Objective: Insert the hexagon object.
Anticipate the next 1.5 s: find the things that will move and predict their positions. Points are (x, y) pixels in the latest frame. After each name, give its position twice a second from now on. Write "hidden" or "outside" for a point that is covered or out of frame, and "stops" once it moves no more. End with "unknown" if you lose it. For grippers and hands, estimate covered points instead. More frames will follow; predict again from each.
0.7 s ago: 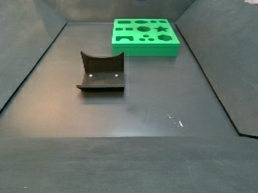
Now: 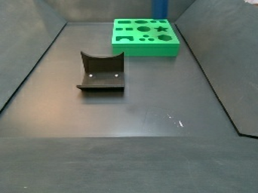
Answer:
blue hexagonal peg: (160, 3) (170, 15) (169, 18) (168, 21)

